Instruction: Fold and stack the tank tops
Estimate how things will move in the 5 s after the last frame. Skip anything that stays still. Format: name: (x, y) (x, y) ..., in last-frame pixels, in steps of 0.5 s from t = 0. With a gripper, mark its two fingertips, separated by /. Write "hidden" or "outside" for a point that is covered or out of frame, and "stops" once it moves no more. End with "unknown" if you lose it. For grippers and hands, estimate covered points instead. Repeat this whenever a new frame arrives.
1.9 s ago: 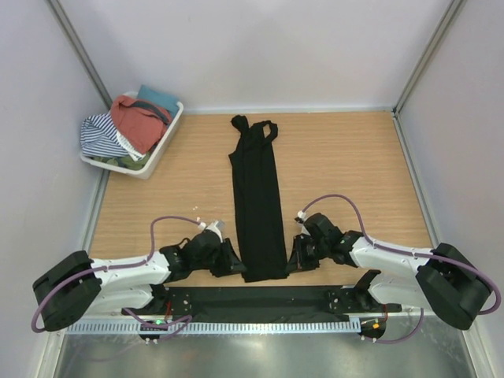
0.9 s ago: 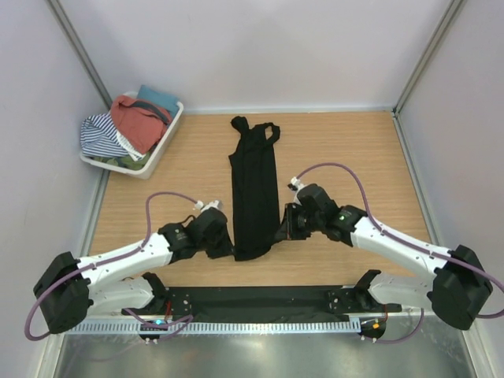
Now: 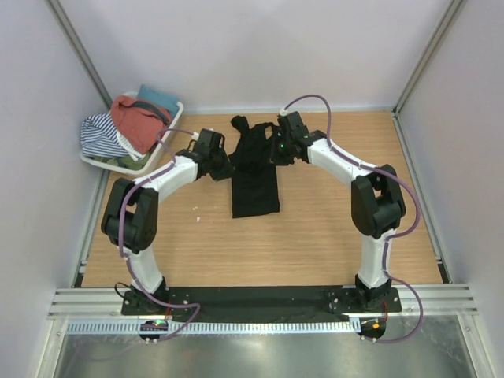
black tank top: (255, 169) (255, 164) (256, 164) (256, 164) (256, 164) (258, 172) (262, 194) (261, 210) stops
robot's left gripper: (234, 175)/(235, 175) (235, 168)/(235, 168) (220, 170)/(237, 160) (221, 198)/(238, 189) (231, 208)/(243, 203) (237, 206)/(241, 205) (239, 229)/(240, 228) (222, 259)/(237, 256) (231, 242)/(251, 243) (235, 245)/(263, 252) (235, 249)/(262, 258)
robot's right gripper: (269, 164)/(269, 164) (273, 158)/(273, 158) (270, 153)/(286, 156) (274, 182)/(285, 185) (275, 202)/(283, 203) (276, 200)/(279, 201) (283, 230)/(283, 230) (287, 254)/(297, 255) (286, 213)/(300, 215) (281, 191)/(297, 196) (271, 176)/(286, 181)

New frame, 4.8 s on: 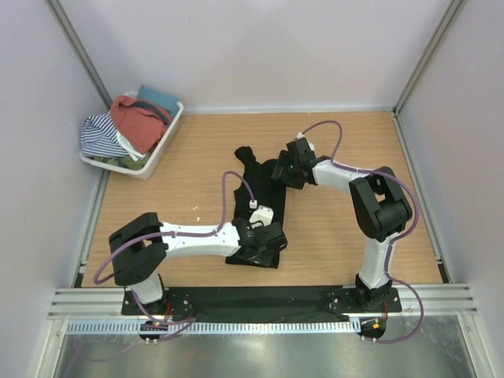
black tank top: (261, 210) (262, 210) (263, 211) (264, 212) (264, 212) (264, 212) (264, 213) (265, 216) (266, 218) (267, 219) (268, 222)
robot's left gripper: (235, 248)/(262, 257) (243, 252)/(270, 259) (245, 254)/(272, 261) (245, 254)/(272, 261) (245, 254)/(272, 261) (245, 254)/(272, 261) (247, 256)/(273, 263) (246, 258)/(272, 266) (245, 259)/(271, 268) (246, 262)/(272, 271) (247, 262)/(273, 273)
robot's right gripper: (272, 178)/(287, 184) (277, 166)/(283, 168) (280, 155)/(280, 155) (287, 159)/(293, 160) (284, 167)/(287, 167) (283, 155)/(283, 155) (273, 137)/(283, 142) (283, 156)/(292, 160) (282, 168)/(282, 169) (288, 146)/(290, 147) (291, 150)/(298, 153)

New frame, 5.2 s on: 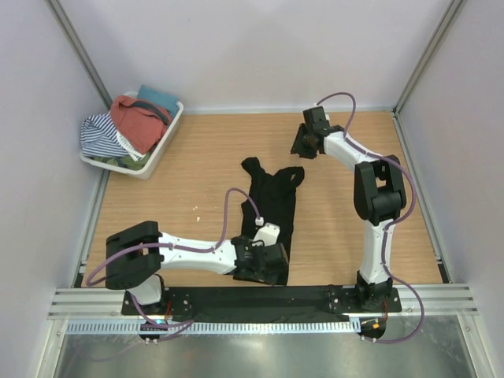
black tank top: (268, 224) (268, 224) (268, 224) (268, 224) (268, 213) (269, 200) stops
robot's left gripper: (244, 264)/(271, 275) (235, 222)/(264, 226) (238, 183)/(257, 179) (252, 167)/(265, 163) (258, 156)/(258, 156) (242, 143)/(256, 135) (235, 135)/(254, 128) (228, 173)/(248, 168) (234, 244)/(253, 243) (241, 244)/(254, 244) (249, 245)/(257, 245)
robot's right gripper: (293, 152)/(300, 155) (300, 166)/(311, 170) (301, 180)/(311, 184) (296, 181)/(307, 185) (289, 161)/(289, 161) (277, 142)/(287, 147) (288, 153)/(303, 158) (296, 198)/(310, 201) (294, 238)/(304, 239) (296, 243)/(298, 243) (294, 247)/(294, 247)

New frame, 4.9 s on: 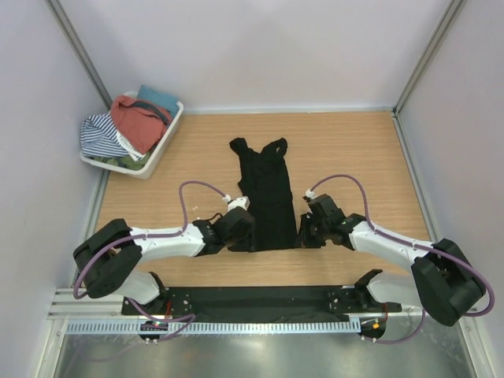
black tank top: (268, 196) (268, 197) (268, 198) (266, 203) (267, 198) (267, 189) (268, 184) (268, 180) (266, 170) (265, 166) (266, 172)
robot's left gripper: (247, 245)/(258, 245) (247, 247)/(255, 247) (250, 248)/(255, 248) (248, 255)/(248, 255) (250, 238)/(250, 238) (247, 213)/(247, 213) (247, 193)/(247, 192) (245, 170)/(246, 170) (242, 153)/(242, 153) (242, 151)/(242, 151) (248, 186)/(248, 186)
robot's right gripper: (295, 246)/(295, 246) (295, 248)/(295, 248) (295, 248)/(295, 248) (296, 251)/(296, 251) (295, 226)/(295, 226) (293, 199)/(293, 199) (298, 177)/(298, 177) (292, 155)/(292, 155) (287, 139)/(287, 139) (284, 141)/(284, 141) (292, 175)/(292, 175)

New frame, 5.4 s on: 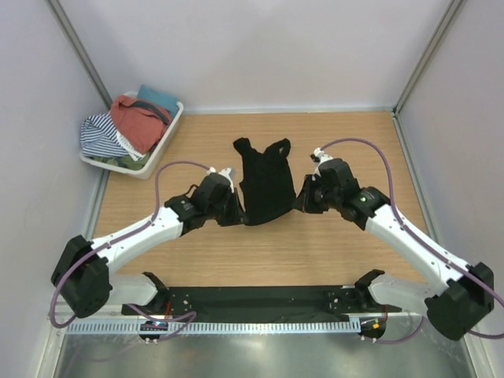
black tank top: (267, 183) (272, 194) (277, 202) (277, 200) (277, 198) (278, 196) (278, 196) (277, 196) (276, 197) (276, 187) (277, 173)
robot's left gripper: (248, 220)/(248, 220) (253, 242)/(253, 242) (259, 224)/(259, 224) (256, 209)/(256, 209) (255, 191)/(255, 191) (257, 188)/(257, 188) (257, 216)/(257, 216) (254, 214)/(254, 214) (252, 196)/(253, 196) (256, 166)/(257, 165) (233, 149)/(252, 137)
robot's right gripper: (294, 205)/(294, 205) (304, 224)/(304, 224) (312, 209)/(312, 209) (308, 194)/(308, 194) (307, 178)/(307, 178) (305, 174)/(305, 174) (309, 199)/(309, 199) (309, 203)/(309, 203) (306, 188)/(306, 188) (302, 160)/(302, 160) (289, 138)/(308, 147)

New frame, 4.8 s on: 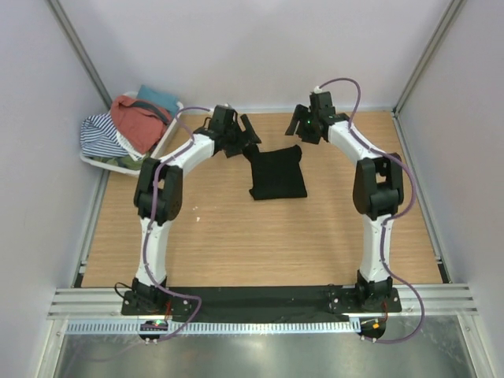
black tank top: (277, 173) (277, 173) (277, 173) (277, 173) (328, 177) (355, 182) stops
red tank top: (139, 123) (139, 123) (139, 123) (139, 123) (139, 123) (139, 123) (139, 123) (140, 123) (141, 124) (133, 127) (119, 128)
robot's left gripper: (243, 152)/(260, 141) (237, 151)/(255, 141) (242, 185)/(259, 177) (236, 176)/(252, 170) (225, 172)/(241, 166) (194, 166)/(211, 155) (141, 142)/(154, 124) (139, 130)/(151, 116) (148, 133)/(148, 132) (133, 128)/(134, 128) (109, 110)/(109, 109)
robot's right gripper: (287, 134)/(302, 139) (293, 130)/(308, 136) (296, 167)/(307, 171) (296, 172)/(297, 173) (345, 181)/(345, 181) (391, 175)/(406, 198) (342, 162)/(361, 175) (315, 174)/(333, 183) stops

